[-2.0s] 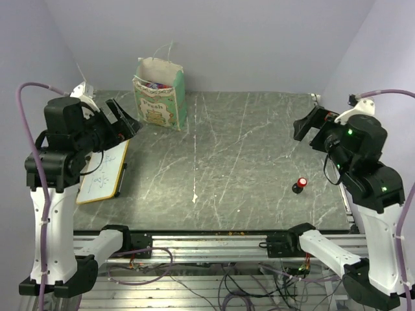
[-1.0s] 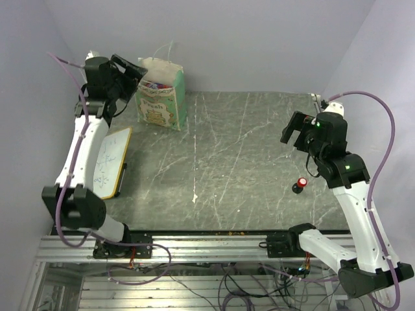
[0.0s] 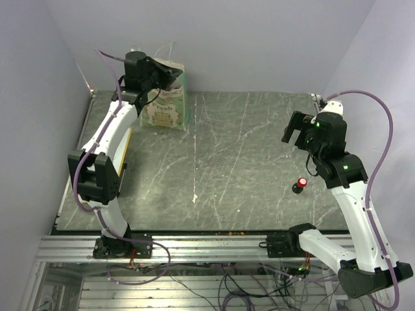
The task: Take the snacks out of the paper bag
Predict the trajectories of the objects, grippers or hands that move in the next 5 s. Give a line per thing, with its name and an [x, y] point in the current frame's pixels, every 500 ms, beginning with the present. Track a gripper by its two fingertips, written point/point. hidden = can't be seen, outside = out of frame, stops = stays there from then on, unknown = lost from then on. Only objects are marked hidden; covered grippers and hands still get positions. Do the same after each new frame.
green paper bag: [165, 97] [182, 120] [186, 141] [183, 140] [176, 138] [168, 128] [180, 120] [199, 136] [203, 143] stops
purple snack packet: hidden [189, 118] [183, 137] [180, 136] [174, 132] [168, 122] [185, 114] [206, 131] [210, 137] [211, 141] [209, 141]
robot's left gripper: [182, 72]/[182, 72] [205, 103]/[205, 103] [172, 133]/[172, 133] [156, 125]/[156, 125] [148, 112]/[148, 112] [139, 84]/[139, 84] [160, 66]/[160, 66] [214, 92]/[214, 92] [221, 131]/[221, 131] [211, 122]/[211, 122] [214, 117]/[214, 117]
robot's right gripper: [287, 129]/[313, 136] [275, 130]/[299, 137] [240, 125]/[257, 132] [204, 106]/[215, 116] [200, 96]/[200, 97] [200, 102]/[200, 102] [209, 125]/[210, 125] [225, 155]/[226, 156] [230, 180]/[231, 180] [242, 160]/[259, 155] [221, 162]/[225, 139]

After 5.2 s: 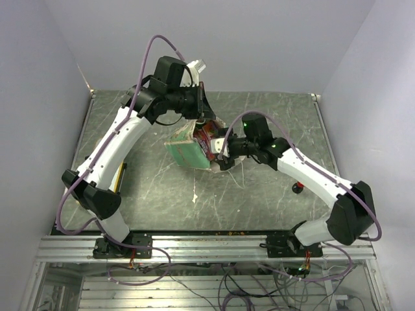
green paper bag: [203, 146] [203, 146] [203, 145] [203, 144] [203, 145] [203, 147] [204, 151] [203, 148] [203, 147] [202, 144] [197, 139]
purple snack packet: [209, 141] [209, 140] [209, 139] [208, 138] [209, 138] [209, 141] [210, 144] [208, 142] [209, 141] [213, 141] [228, 123]
robot's left gripper: [216, 117]/[216, 117] [220, 116]/[220, 116] [219, 117]/[219, 117] [213, 117]/[213, 117] [210, 117]/[210, 117] [225, 130]/[225, 130] [227, 130]/[227, 130] [223, 130]/[223, 130] [215, 124]/[215, 124] [214, 120]/[214, 120] [199, 110]/[199, 110]
robot's right gripper: [213, 160]/[210, 138] [206, 155]/[201, 133] [203, 154]/[197, 133] [202, 146]/[201, 144] [207, 147]/[207, 146] [213, 160]/[208, 137] [210, 156]/[206, 134] [207, 149]/[205, 139] [208, 147]/[208, 145] [213, 143]/[213, 141] [226, 122]/[227, 120]

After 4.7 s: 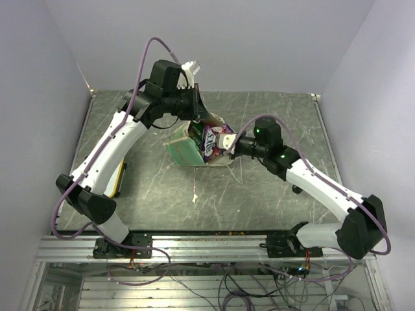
green paper bag: [201, 142] [194, 135] [187, 139] [186, 142] [186, 143] [186, 143] [185, 143] [177, 141] [184, 155] [186, 158] [186, 159]
purple snack packet: [216, 141] [238, 107] [256, 113] [264, 125] stops
green and yellow snack packet: [196, 135] [198, 135] [187, 136] [186, 137] [185, 137] [185, 137] [186, 139] [184, 140] [192, 148] stops
green and yellow snack packet: hidden [191, 143] [186, 145] hidden hidden hidden hidden [180, 151] [183, 157] stops
robot's left gripper: [210, 116]/[210, 116] [180, 100]/[180, 100] [179, 90]/[179, 90] [197, 98]/[197, 98] [207, 109]/[207, 109] [205, 111]/[205, 111] [201, 104]/[201, 104] [191, 93]/[191, 93] [210, 127]/[210, 127] [209, 129]/[209, 129] [207, 124]/[207, 124]
robot's right gripper: [217, 140]/[217, 138] [241, 107]/[242, 105] [259, 110]/[261, 108] [268, 126]/[270, 125] [264, 128]/[272, 129] [245, 130]/[260, 131] [216, 145]/[220, 146] [199, 158]/[200, 158] [199, 175]/[201, 175] [213, 177]/[230, 174] [211, 162]/[225, 159]

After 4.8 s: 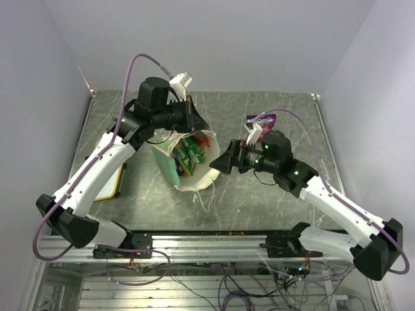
green and yellow snack packet: [193, 150] [193, 150] [192, 150] [191, 149] [191, 149] [191, 150] [191, 150] [192, 154] [195, 150] [206, 144] [233, 120]
green and yellow snack packet: [184, 159] [185, 159] [186, 160] [187, 160] [187, 160] [187, 160] [187, 160] [188, 166] [188, 168] [188, 166] [187, 164]
robot's left gripper: [209, 126]/[209, 126] [208, 123]/[208, 123] [207, 121]/[207, 121] [205, 122]/[205, 122] [206, 122]/[206, 122] [205, 121]/[205, 121] [204, 120]/[204, 120] [202, 118]/[202, 118] [196, 117]/[196, 117] [194, 118]/[194, 118] [189, 119]/[189, 119]
robot's right gripper: [210, 164]/[225, 162] [195, 161]/[208, 153] [190, 174]/[200, 162] [196, 155]/[203, 147] [194, 154]/[200, 146] [190, 153]/[198, 144] [191, 149]/[192, 148] [190, 155]/[191, 154] [196, 157]/[197, 156] [204, 148]/[205, 147] [238, 121]/[239, 120]

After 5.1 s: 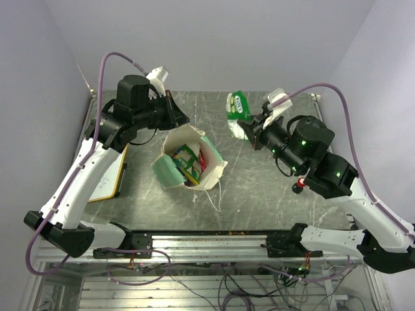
green paper bag: [189, 159] [189, 159] [188, 157] [187, 156] [188, 157] [181, 154] stops
green and yellow snack packet: [238, 115] hidden hidden [259, 124] [260, 124] hidden hidden hidden [260, 124] stops
green and yellow snack packet: [187, 164] [187, 164] [186, 163] [186, 162] [187, 163] [182, 157] [182, 156] stops
robot's left gripper: [188, 119]/[188, 119] [188, 120]/[188, 120] [189, 120]/[189, 120] [188, 119]/[188, 119] [186, 115]/[186, 115] [171, 102]/[171, 102] [180, 98]/[180, 98] [195, 134]/[195, 134] [197, 133]/[197, 133] [196, 132]/[196, 132] [196, 129]/[196, 129]
robot's right gripper: [240, 119]/[241, 118] [254, 101]/[255, 101] [261, 115]/[262, 114] [254, 130]/[255, 129] [248, 135]/[258, 128] [231, 135]/[246, 127] [208, 164]/[221, 158] [209, 175]/[221, 171] [200, 177]/[208, 165] [188, 171]/[191, 163] [182, 164]/[187, 154]

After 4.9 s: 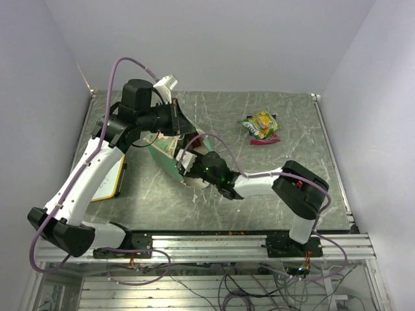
green and yellow snack packet: [182, 153] [181, 153] hidden hidden [184, 154] [183, 154] [182, 153] [185, 153] [189, 153] [199, 151] [220, 141]
robot's left gripper: [196, 129]/[196, 129] [197, 125]/[197, 125] [197, 125]/[197, 125] [198, 125]/[198, 125] [197, 125]/[197, 125] [198, 126]/[198, 126] [197, 126]/[197, 126] [196, 127]/[196, 127] [195, 123]/[195, 123] [193, 124]/[193, 124] [190, 123]/[190, 123]
robot's right gripper: [182, 164]/[187, 154] [179, 153]/[186, 142] [180, 161]/[188, 147] [180, 161]/[187, 148] [185, 168]/[192, 153] [180, 163]/[188, 149] [185, 153]/[187, 151] [188, 155]/[188, 155] [193, 158]/[193, 157] [201, 156]/[202, 155] [227, 145]/[228, 144]

